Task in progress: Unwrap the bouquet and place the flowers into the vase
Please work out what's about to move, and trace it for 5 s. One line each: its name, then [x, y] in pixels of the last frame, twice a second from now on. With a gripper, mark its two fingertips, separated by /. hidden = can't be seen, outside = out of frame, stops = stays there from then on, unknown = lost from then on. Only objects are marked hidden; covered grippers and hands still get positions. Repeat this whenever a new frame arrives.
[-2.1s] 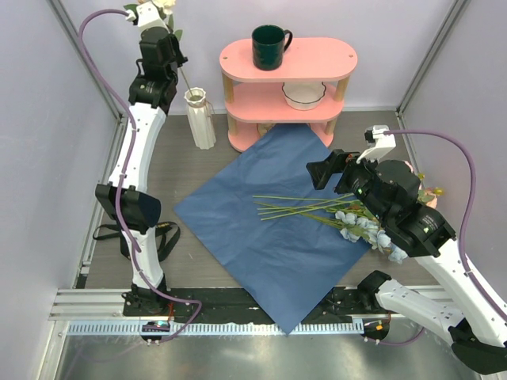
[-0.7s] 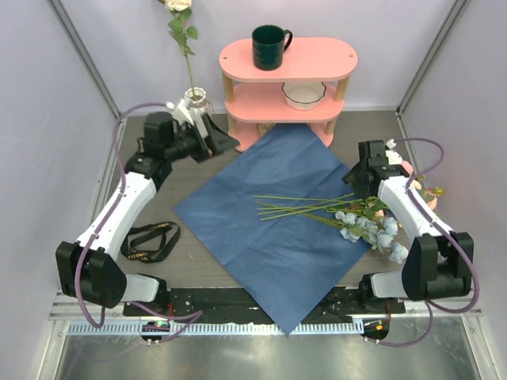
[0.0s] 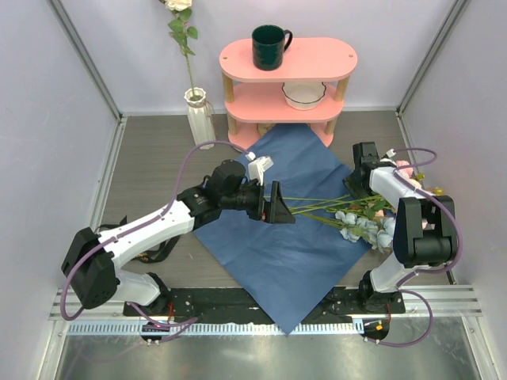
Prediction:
pink rose stem: [371, 188] [371, 188] [370, 184] [369, 183] [369, 183] [366, 177] [365, 134] [308, 127] [273, 138] [266, 147] [195, 76]
robot's left gripper: [278, 215]/[294, 219] [272, 211]/[290, 216] [267, 209]/[286, 215] [266, 209]/[285, 215] [265, 209]/[285, 216] [265, 210]/[284, 216] [262, 208]/[282, 215] [272, 193]/[285, 196] [272, 170]/[275, 170] [274, 167]/[274, 167] [223, 105]/[224, 105]
robot's right gripper: [349, 188]/[353, 194] [351, 190]/[354, 194] [349, 188]/[350, 188] [347, 179]/[352, 187] [345, 182]/[350, 191] [347, 188]/[348, 188] [350, 145]/[350, 145] [304, 155]/[305, 155] [270, 178]/[270, 177] [266, 181]/[267, 177] [293, 160]/[311, 154]

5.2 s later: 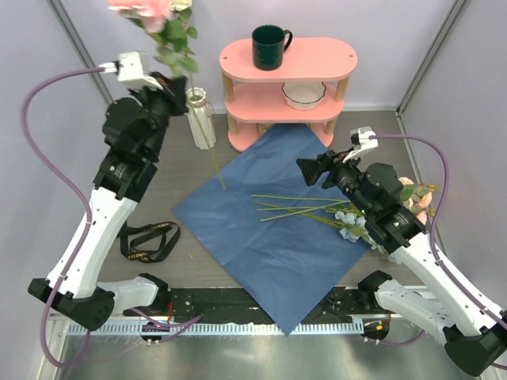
pink rose stem: [171, 52] [139, 17] [151, 14] [159, 16] [159, 28] [160, 41] [152, 47] [154, 42] stops
robot's left gripper: [184, 76]/[185, 76] [142, 15]/[143, 14] [146, 1]/[147, 1] [151, 0]/outside [160, 27]/[161, 27] [165, 58]/[171, 55] [161, 84]/[186, 68] [180, 123]/[203, 107] [229, 187]/[246, 182] [233, 196]/[250, 198] [227, 196]/[245, 199]
robot's right gripper: [298, 160]/[318, 155] [308, 159]/[329, 155] [308, 160]/[330, 156] [307, 159]/[329, 154] [304, 160]/[326, 155] [306, 160]/[328, 157] [302, 166]/[323, 164] [295, 187]/[314, 195] [325, 201]/[331, 210] [331, 190]/[336, 198] [336, 199]/[337, 201]

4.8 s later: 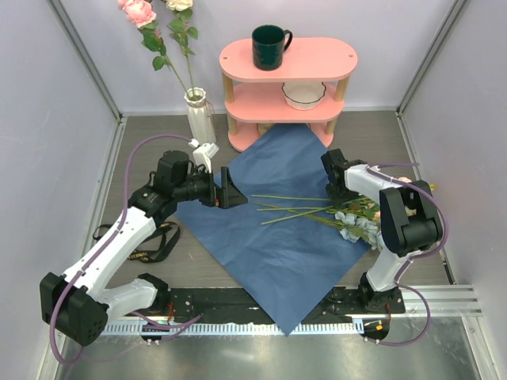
peach rose stem: [371, 198] [362, 171] [359, 183] [362, 169] [372, 141] [358, 174] [356, 174] [357, 167] [363, 116] [345, 96] [305, 103]
pink rose stem: [374, 202] [368, 181] [364, 188] [366, 174] [376, 151] [359, 181] stops
robot's left gripper: [229, 195]/[247, 199] [225, 196]/[244, 200] [225, 198]/[245, 201] [224, 195]/[244, 197] [234, 182]/[254, 184] [239, 185]/[256, 187] [239, 190]/[255, 192] [239, 190]/[255, 193] [239, 190]/[255, 193] [253, 173]/[261, 176] [252, 150]/[256, 151]
robot's right gripper: [334, 199]/[336, 204] [338, 180]/[338, 181] [333, 192]/[333, 193] [327, 176]/[327, 177] [339, 162]/[339, 163] [337, 165]/[350, 178] [339, 186]/[348, 193] [342, 191]/[343, 191] [357, 156]/[357, 156] [300, 150]/[301, 149] [264, 170]/[264, 170]

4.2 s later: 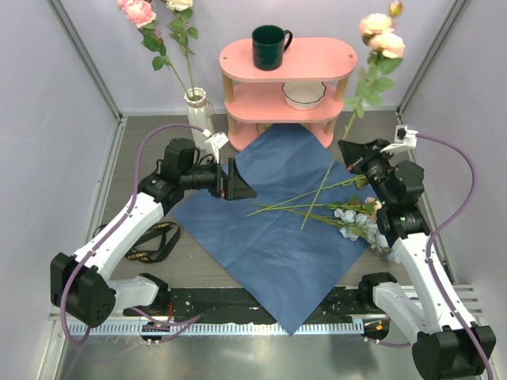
peach rose stem: [366, 92] [326, 99] [285, 106] [245, 114] [204, 71] [169, 29] [173, 18] [181, 22] [189, 27] [199, 33] [212, 40]
robot's left gripper: [242, 189]/[256, 193] [255, 158]/[260, 160] [252, 145]/[255, 146] [256, 140]/[257, 140] [239, 113]/[239, 114] [169, 37]/[170, 37] outside outside [187, 22]/[188, 22] [201, 48]/[202, 48] [193, 66]/[216, 64]
robot's right gripper: [340, 142]/[341, 142] [270, 167]/[270, 166] [262, 171]/[262, 171] [259, 176]/[259, 176] [269, 163]/[289, 154] [288, 158]/[311, 152] [291, 161]/[315, 155] stops

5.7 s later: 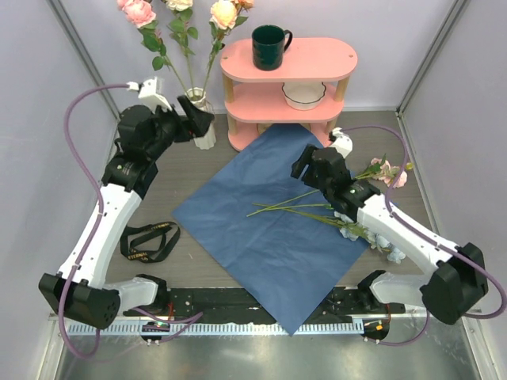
pink rose stem: [356, 180] [356, 180] [362, 172] [364, 155] [349, 97] [276, 125] [270, 129] [254, 133] [205, 96] [153, 57] [130, 30]
robot's left gripper: [191, 119]/[213, 115] [221, 169]/[237, 168] [220, 181]/[235, 180] [220, 181]/[235, 180] [244, 175]/[252, 176] [266, 160]/[270, 165] [273, 160]/[275, 161] [261, 156]/[261, 156] [195, 126]/[195, 126] [153, 61]/[154, 61] [123, 13]/[123, 13]
robot's right gripper: [295, 165]/[315, 172] [331, 178]/[341, 189] [327, 186]/[330, 192] [347, 162]/[347, 163] [319, 141]/[319, 141] [268, 177]/[269, 177] [265, 182]/[265, 181] [260, 173]/[270, 161] [279, 162]/[299, 153] [290, 161]/[312, 154] [291, 162]/[312, 156]

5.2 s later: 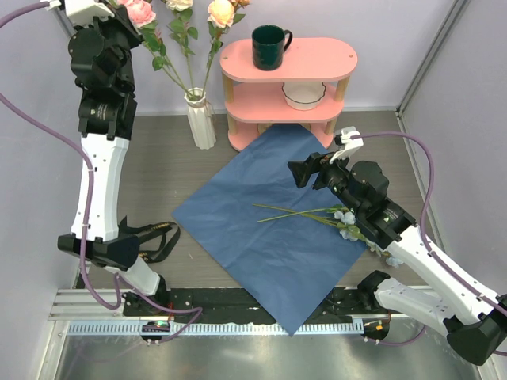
pink rose stem: [127, 24] [139, 24] [147, 25] [153, 39] [150, 51] [151, 59] [153, 65] [155, 69] stops
robot's left gripper: [120, 5]/[121, 5] [137, 7]/[137, 7] [151, 20]/[151, 20] [164, 46]/[165, 45] [169, 75]/[188, 68] [177, 121]/[195, 109] [220, 167]/[232, 158] [224, 179]/[236, 173] [226, 180]/[238, 175] stops
robot's right gripper: [289, 163]/[311, 156] [289, 164]/[311, 157] [289, 164]/[311, 158] [289, 166]/[311, 160] [289, 168]/[310, 162] [289, 169]/[310, 170] [299, 186]/[313, 196] [325, 209]/[329, 217] [324, 208]/[328, 216] [323, 195]/[330, 209] [321, 203]/[325, 209]

